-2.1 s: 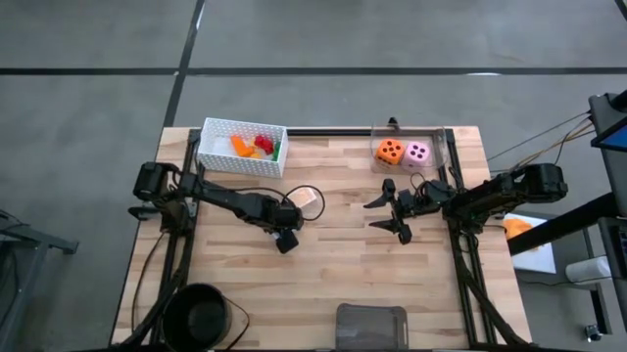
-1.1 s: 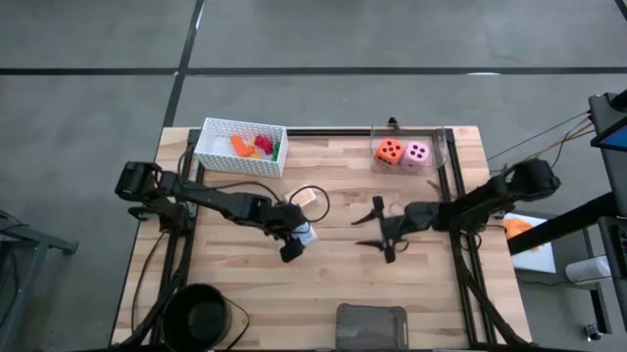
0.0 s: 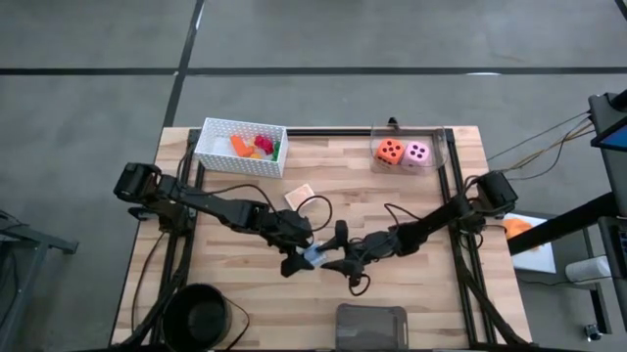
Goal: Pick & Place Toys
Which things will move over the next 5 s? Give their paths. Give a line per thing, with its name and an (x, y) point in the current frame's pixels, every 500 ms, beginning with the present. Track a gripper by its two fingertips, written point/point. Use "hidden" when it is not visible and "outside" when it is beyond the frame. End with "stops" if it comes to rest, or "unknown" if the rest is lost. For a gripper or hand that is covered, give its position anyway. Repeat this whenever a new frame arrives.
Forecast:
blue card deck: (312, 255) (313, 257) (315, 259) (341, 277) (362, 295) (375, 328) (371, 327) (362, 324) (359, 326) (356, 329) (355, 331)
robot's left gripper: (313, 251)/(313, 267) (312, 254)/(312, 271) (312, 253)/(305, 276) (308, 245)/(304, 264) (308, 241)/(305, 260) (311, 235)/(309, 255) (312, 232)/(310, 251) (312, 229)/(311, 249) (312, 228)/(311, 247) (304, 209)/(309, 227) (301, 184)/(311, 201)
robot's right gripper: (321, 265)/(316, 251) (317, 261)/(316, 258) (321, 263)/(320, 260) (345, 276)/(344, 273) (376, 296)/(374, 293) (381, 325)/(379, 322) (380, 327)/(378, 322) (378, 332)/(373, 311) (358, 319)/(352, 294) (369, 309)/(360, 286) (383, 290)/(375, 268)

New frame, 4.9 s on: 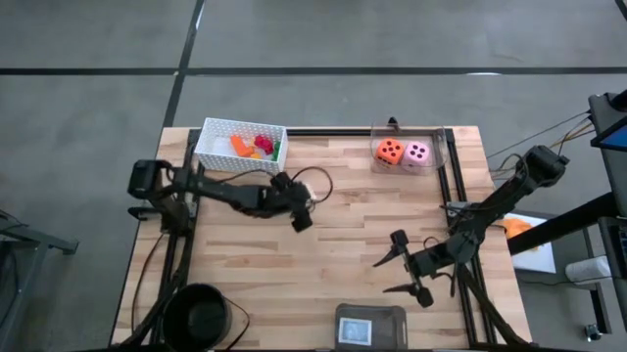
orange and white card deck: (301, 198) (301, 198) (302, 210) (307, 224) (307, 231) (306, 231) (306, 231) (308, 231) (316, 236) (320, 250) (323, 255)
robot's left gripper: (303, 190)/(311, 206) (300, 178)/(311, 196) (298, 195)/(305, 209) (313, 217)/(317, 232) (310, 215)/(311, 240) (308, 218)/(308, 243) (306, 218)/(307, 241) (305, 220)/(307, 238) (314, 228)/(315, 247) (319, 246)/(317, 264) (321, 249)/(318, 267)
robot's right gripper: (382, 291)/(374, 269) (380, 291)/(372, 269) (380, 291)/(372, 269) (380, 291)/(371, 270) (380, 291)/(371, 270) (380, 291)/(371, 270) (380, 291)/(371, 270) (380, 292)/(371, 270) (377, 288)/(370, 266) (358, 281)/(354, 262) (342, 270)/(339, 253)

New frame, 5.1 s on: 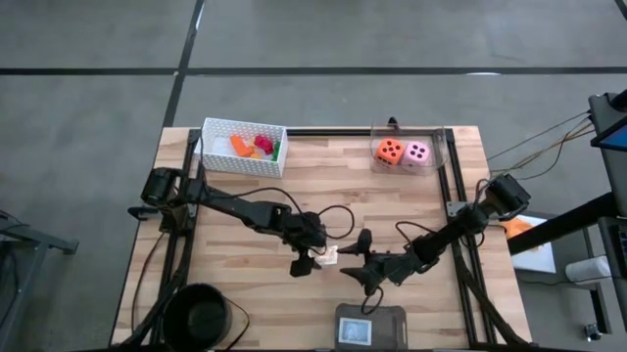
orange and white card deck: (323, 255) (330, 259) (331, 260) (332, 260) (346, 282) (359, 301) (367, 314) (373, 321) (376, 324) (380, 327) (381, 328)
robot's left gripper: (322, 249)/(320, 267) (330, 251)/(327, 268) (333, 251)/(329, 269) (340, 246)/(334, 267) (306, 224)/(302, 247) (286, 213)/(284, 236) (285, 213)/(284, 235) (284, 211)/(284, 233) (284, 211)/(284, 233) (280, 201)/(283, 222) (264, 210)/(259, 232)
robot's right gripper: (340, 269)/(337, 252) (335, 266)/(332, 249) (331, 260)/(330, 257) (332, 263)/(331, 260) (336, 290)/(335, 286) (367, 293)/(365, 290) (370, 315)/(368, 312) (372, 324)/(368, 318) (375, 330)/(364, 310) (370, 304)/(359, 279) (403, 283)/(386, 260)

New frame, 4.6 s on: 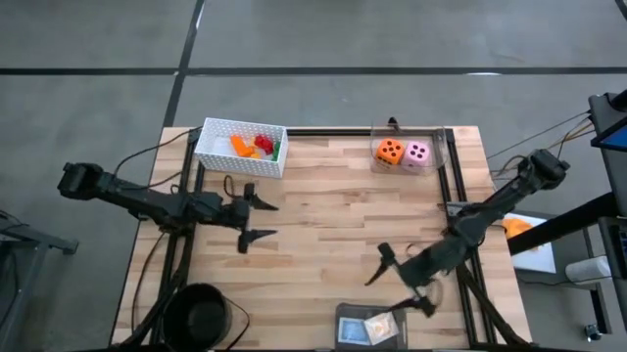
robot's left gripper: (279, 209)/(278, 230) (260, 209)/(256, 231) (253, 204)/(248, 225) (254, 202)/(250, 222) (254, 200)/(251, 219) (255, 196)/(254, 215) stops
robot's right gripper: (379, 309)/(364, 284) (408, 277)/(391, 253) (414, 257)/(400, 234) (410, 240)/(401, 216) (400, 227)/(395, 205) (391, 221)/(390, 200) (395, 223)/(391, 200) (405, 224)/(400, 200) (396, 230)/(391, 208) stops

